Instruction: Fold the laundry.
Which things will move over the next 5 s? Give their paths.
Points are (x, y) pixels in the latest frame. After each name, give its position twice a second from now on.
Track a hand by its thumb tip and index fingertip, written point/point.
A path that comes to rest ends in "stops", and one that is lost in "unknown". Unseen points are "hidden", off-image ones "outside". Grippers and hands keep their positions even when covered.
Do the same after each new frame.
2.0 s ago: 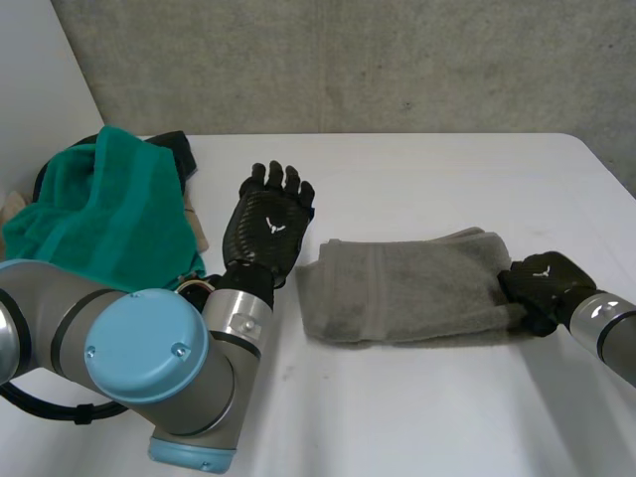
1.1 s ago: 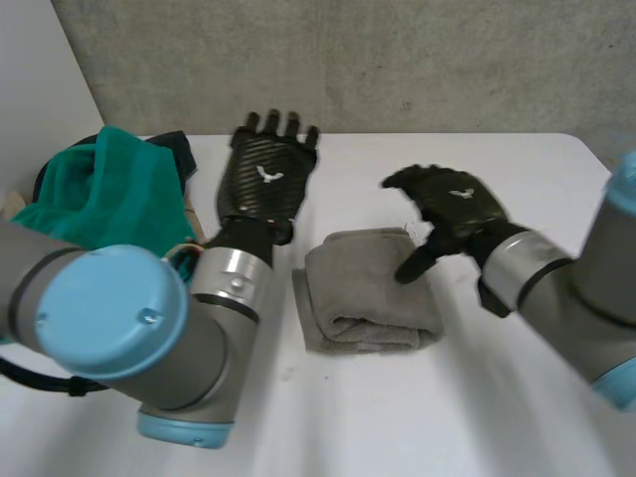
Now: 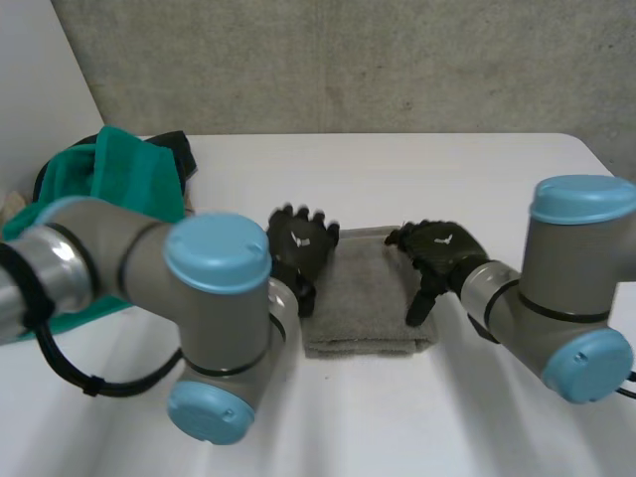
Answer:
gray towel: (366, 291) (366, 291) (352, 288) (450, 253) (549, 219) (588, 205) stops
green towel: (99, 236) (99, 236) (99, 236) (99, 236) (99, 236) (99, 236) (99, 236) (176, 271) (304, 328) (330, 340) (330, 340)
left robot hand: (306, 312)/(334, 227) (322, 256)/(380, 151) (326, 266)/(386, 163) (331, 273)/(391, 171) (337, 280)/(397, 180) (340, 289)/(401, 187) (187, 252)/(223, 175) (196, 266)/(232, 191) (314, 314)/(364, 224) (228, 325)/(266, 235) (183, 334)/(202, 278)
right robot hand: (412, 322)/(388, 241) (425, 357)/(415, 274) (385, 323)/(388, 278) (484, 284)/(488, 247) (582, 246)/(588, 216) outside (411, 301)/(358, 217) (434, 296)/(384, 212) (471, 288)/(428, 204) (460, 329)/(410, 246) (397, 384)/(333, 303)

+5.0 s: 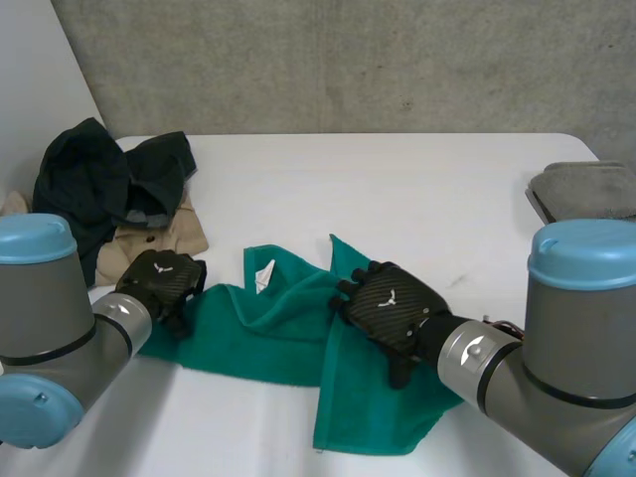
green towel: (330, 340) (308, 326) (296, 161) (314, 215) (324, 259) (311, 221) (322, 98) (321, 231) (326, 234) (326, 238) (338, 246)
left robot hand: (183, 334)/(202, 278) (179, 308)/(193, 278) (139, 52)/(147, 20) (187, 103)/(203, 53) (221, 140)/(249, 74) (207, 125)/(250, 52) outside (220, 277)/(244, 227) (218, 284)/(242, 232) (213, 295)/(236, 241) (183, 321)/(201, 275)
right robot hand: (397, 384)/(333, 303) (356, 356)/(324, 328) (499, 124)/(477, 84) (498, 188)/(464, 121) (477, 246)/(438, 168) (393, 272)/(374, 235) outside (486, 293)/(464, 254) (507, 286)/(490, 238) (508, 272)/(496, 248) (549, 279)/(540, 259)

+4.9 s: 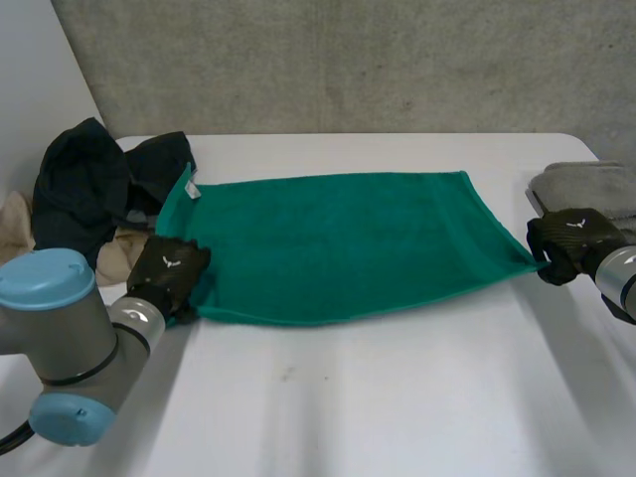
green towel: (338, 244) (340, 252) (383, 326) (383, 294) (383, 275) (395, 275) (412, 276) (412, 278) (423, 279) (440, 281) (426, 284)
left robot hand: (187, 318)/(204, 270) (167, 333)/(189, 293) (169, 419)/(209, 370) (225, 294)/(252, 246) (256, 245)/(280, 183) (252, 288)/(283, 201) (248, 292)/(280, 205) (243, 293)/(274, 206) (232, 286)/(262, 196) (219, 271)/(246, 179) (247, 276)/(279, 182)
right robot hand: (545, 274)/(537, 255) (568, 296)/(555, 273) (630, 376)/(611, 350) (580, 285)/(562, 254) (561, 272)/(538, 222) (599, 318)/(575, 262) (624, 301)/(611, 265) (606, 314)/(588, 270) (584, 287)/(562, 244) (559, 231)/(534, 198) (521, 245)/(493, 199)

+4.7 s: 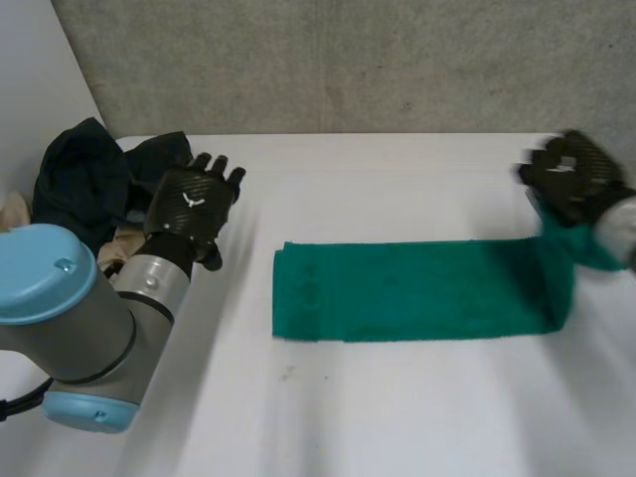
green towel: (447, 282) (412, 285) (378, 288) (377, 288) (379, 289) (390, 291) (370, 295) (350, 298) (348, 298) (346, 298) (389, 249)
left robot hand: (214, 265)/(240, 172) (270, 283)/(305, 189) (326, 301)/(371, 207) (334, 307)/(365, 229) (285, 281)/(301, 205) (300, 304)/(323, 218) (311, 315)/(331, 230) (321, 326)/(340, 241) (326, 299)/(370, 207) (331, 272)/(399, 173) (329, 275)/(397, 174)
right robot hand: (549, 209)/(523, 179) (503, 269)/(474, 213) (457, 329)/(425, 247) (459, 337)/(433, 281) (470, 333)/(445, 281) (493, 316)/(465, 274) (447, 318)/(419, 260) (401, 319)/(374, 245) (388, 344)/(357, 268) (375, 370)/(340, 290) (415, 285)/(388, 229)

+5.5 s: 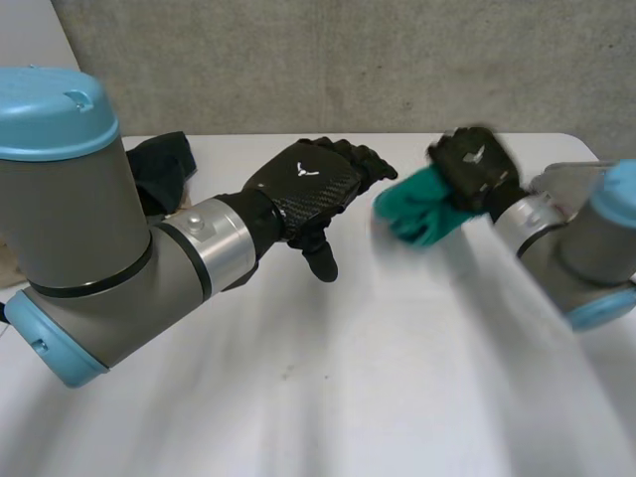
green towel: (432, 201) (591, 131) (596, 191) stops
dark navy shorts: (101, 197) (101, 197) (101, 197) (101, 197) (103, 197) (104, 197) (243, 189) (312, 304) (312, 304) (315, 299) (319, 275)
left robot hand: (328, 277)/(395, 176) (328, 275)/(396, 171) (333, 277)/(399, 173) (339, 284)/(407, 179) (228, 252)/(268, 184) (117, 221)/(129, 189) (318, 219)/(350, 164) (303, 298)/(343, 196) (197, 296)/(220, 210) (202, 355)/(227, 289) (197, 356)/(221, 303)
right robot hand: (455, 201)/(435, 167) (632, 139)/(622, 99) (630, 231)/(618, 167) outside outside (457, 295)/(408, 217) (493, 286)/(457, 205) (507, 294)/(470, 211) (433, 286)/(391, 213) (411, 260)/(378, 208) (405, 216)/(380, 180)

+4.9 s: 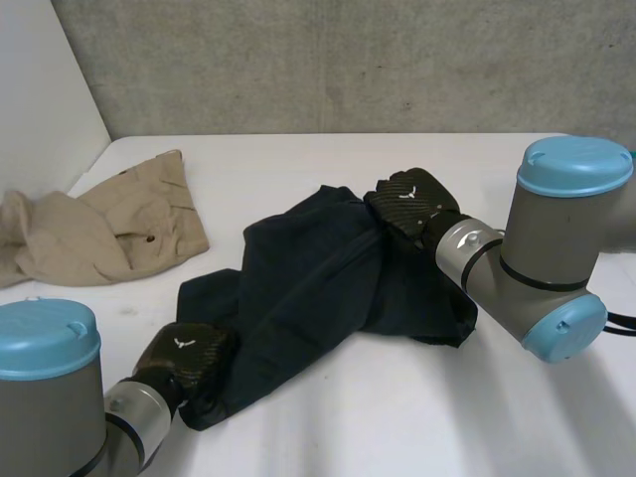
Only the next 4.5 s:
dark navy shorts: (318, 294) (323, 199) (303, 159) (333, 213) (333, 260) (333, 260) (333, 260) (333, 258) (356, 219) (363, 187)
left robot hand: (207, 402)/(233, 353) (159, 169)/(177, 104) outside (215, 84)/(228, 20) (266, 227)/(294, 138) (262, 323)/(286, 258) (257, 359)/(278, 309) (252, 356)/(272, 314) (204, 189)/(225, 134) (221, 101)/(237, 50)
right robot hand: (394, 238)/(369, 204) (449, 124)/(427, 84) outside (444, 129)/(425, 67) (465, 237)/(442, 153) (461, 283)/(436, 228) (461, 294)/(437, 255) (465, 281)/(443, 248) (512, 184)/(491, 147) (497, 121)/(475, 84)

